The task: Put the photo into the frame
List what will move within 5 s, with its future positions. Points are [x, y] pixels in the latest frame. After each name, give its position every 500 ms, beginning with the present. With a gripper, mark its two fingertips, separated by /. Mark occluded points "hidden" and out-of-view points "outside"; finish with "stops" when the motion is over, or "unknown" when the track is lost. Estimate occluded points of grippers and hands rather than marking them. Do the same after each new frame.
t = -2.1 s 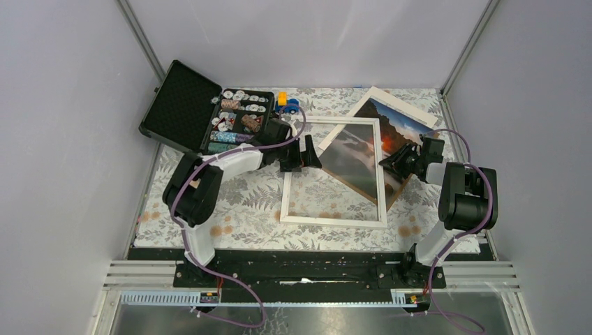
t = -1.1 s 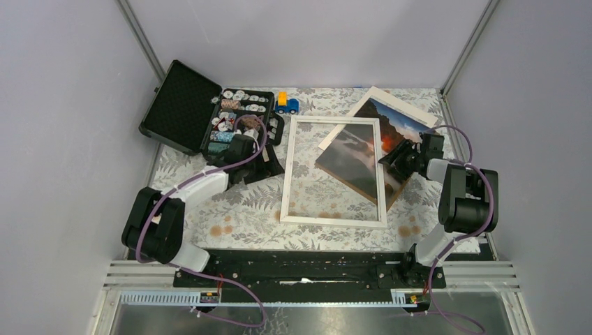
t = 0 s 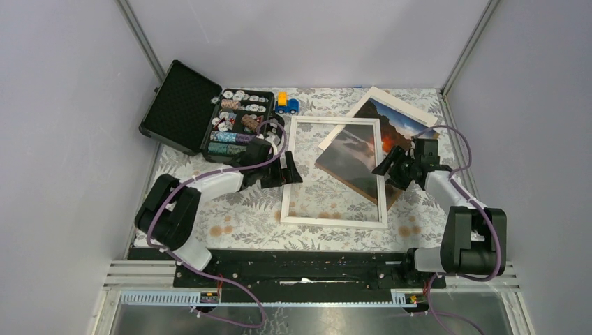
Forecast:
robot's right gripper: [374, 171]/[386, 180] [379, 175]/[394, 185] [372, 183]/[384, 192] [371, 179]/[380, 187] [372, 178]/[387, 190] [397, 150]/[411, 166] [414, 143]/[424, 158] [414, 143]/[422, 156] [421, 135]/[430, 148] [431, 119]/[440, 131] [427, 112]/[435, 123]

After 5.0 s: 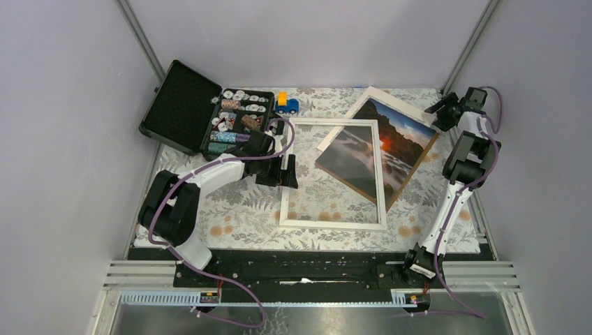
sunset landscape photo: [376, 150] [373, 150] [372, 150] [372, 150] [372, 144] [408, 123] [427, 121] [448, 111] [448, 134] [436, 122] [371, 141]
cream mat board: [377, 138] [370, 138] [368, 137] [368, 137] [381, 124] [418, 96] [425, 97] [438, 93] [437, 110] [426, 92] [386, 95]
brown backing board: [377, 154] [375, 155] [374, 155] [374, 155] [374, 155] [390, 155] stops
robot's left gripper: [276, 185]/[297, 187] [276, 185]/[297, 187] [276, 185]/[297, 187] [276, 185]/[297, 187] [274, 188]/[295, 190] [274, 184]/[295, 186] [277, 182]/[297, 185] [279, 179]/[301, 181] [286, 184]/[308, 188] [302, 162]/[321, 166] [304, 145]/[318, 146]
robot's right gripper: [427, 111]/[434, 123] [419, 108]/[422, 117] [418, 100]/[419, 105] [417, 102]/[417, 102] [434, 77]/[434, 77] [461, 37]/[461, 37] [460, 43]/[460, 43] [471, 40]/[471, 40] [462, 51]/[462, 51] [470, 23]/[470, 23] [457, 15]/[457, 15]

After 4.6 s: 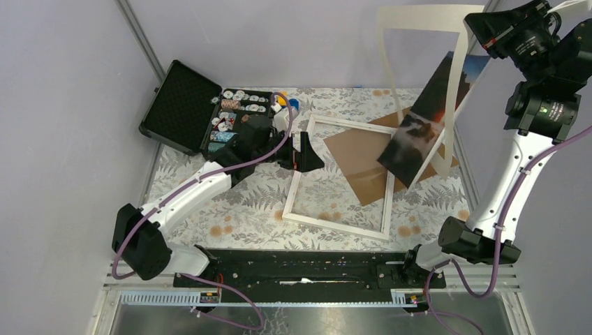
sunset landscape photo: [432, 118] [348, 149] [355, 180] [351, 182] [351, 183] [350, 184] [338, 181] [328, 180] [326, 181] [325, 181] [347, 161]
cream mat board: [423, 87] [372, 98] [360, 144] [359, 145] [359, 145] [357, 145] [340, 143] [325, 144] [322, 146] [319, 146] [311, 144]
robot's left gripper: [306, 159]/[324, 163] [286, 141]/[300, 139] [278, 147]/[290, 141] [309, 152]/[319, 151] [314, 139]/[324, 140] [320, 136]/[320, 136] [306, 128]/[306, 128] [296, 133]/[296, 133] [295, 131]/[295, 131] [293, 130]/[293, 130] [281, 120]/[281, 120]
robot's right gripper: [469, 15]/[469, 15] [443, 40]/[443, 40] [410, 107]/[410, 107] [409, 105]/[409, 106] [410, 102]/[410, 103] [410, 101]/[408, 108] [413, 111]/[422, 129] [373, 139]/[389, 151] [360, 193]/[375, 203] [366, 202]/[366, 202] [378, 184]/[378, 184]

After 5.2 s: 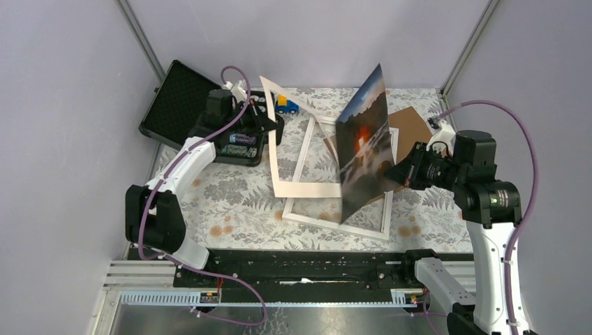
sunset landscape photo: [366, 144] [398, 150] [418, 112] [439, 109] [419, 97] [403, 99] [401, 118] [404, 133] stops
cream mat board: [303, 145] [290, 140] [299, 116] [343, 147] [327, 117] [310, 98] [314, 109] [320, 121] [300, 120] [326, 157] [335, 173]
robot's left gripper: [277, 125]/[277, 125] [264, 121]/[264, 121] [297, 107]/[297, 107] [344, 148]/[344, 148] [339, 122]/[339, 122] [289, 88]/[289, 88] [309, 107]/[309, 107] [323, 126]/[323, 126] [294, 110]/[294, 110] [356, 148]/[356, 148] [359, 183]/[370, 190]
robot's right gripper: [386, 172]/[386, 172] [411, 137]/[411, 137] [431, 90]/[431, 90] [448, 93]/[448, 93] [441, 76]/[441, 76] [430, 65]/[430, 65] [435, 141]/[435, 141] [446, 152]/[452, 162] [441, 137]/[460, 155] [410, 135]/[424, 154] [412, 146]/[426, 166]

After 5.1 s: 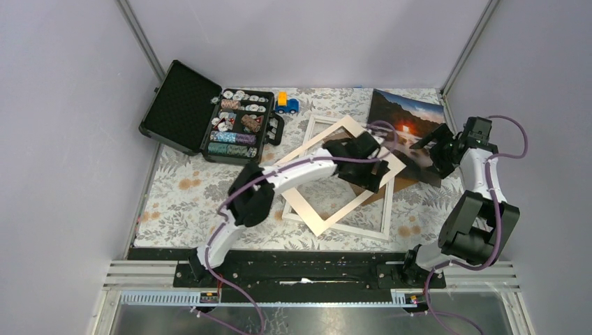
cream mat board: [334, 174] [334, 174] [334, 174] [331, 172] [324, 171] [321, 176] [322, 174] [321, 173] [317, 171] [319, 170] [311, 168]
robot's left gripper: [355, 182]/[377, 190] [300, 125]/[318, 132] [278, 161]/[296, 162] [278, 158]/[296, 159] [258, 151]/[275, 146] [263, 147]/[273, 139] [267, 172]/[273, 164] [293, 178]/[298, 173] [292, 167]/[298, 164] [288, 164]/[292, 162] [277, 158]/[276, 157]
robot's right gripper: [411, 147]/[425, 168] [378, 182]/[387, 199] [369, 193]/[373, 202] [358, 188]/[359, 191] [354, 170]/[354, 170] [346, 166]/[346, 166] [342, 169]/[342, 169] stops

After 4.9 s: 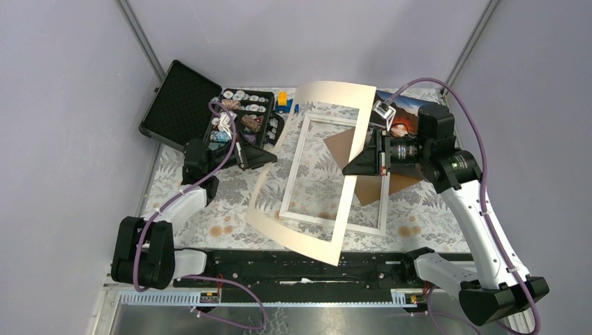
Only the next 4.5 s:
sunset landscape photo: [398, 133] [398, 133] [398, 133] [398, 133] [398, 133] [398, 133] [398, 133] [399, 130] [401, 127] [425, 102]
cream mat board: [312, 168] [303, 168] [304, 168] [303, 166] [302, 166] [304, 159] [306, 173] [310, 176] [315, 180] [321, 181]
robot's left gripper: [277, 158]/[277, 156] [267, 157]/[264, 157] [262, 157]/[259, 156] [258, 157]/[256, 157] [255, 156]/[255, 156] [277, 147]/[277, 147] [278, 159]/[278, 159] [279, 159]/[279, 159] [284, 161]/[284, 161] [290, 166]/[290, 166]
robot's right gripper: [343, 170]/[343, 170] [342, 170]/[342, 170] [343, 173]/[343, 173] [344, 172]/[344, 172] [345, 170]/[345, 170] [364, 147]/[380, 161] [403, 166]/[405, 185] [407, 161]/[405, 171] [412, 156]/[411, 159] [445, 96]/[445, 96]

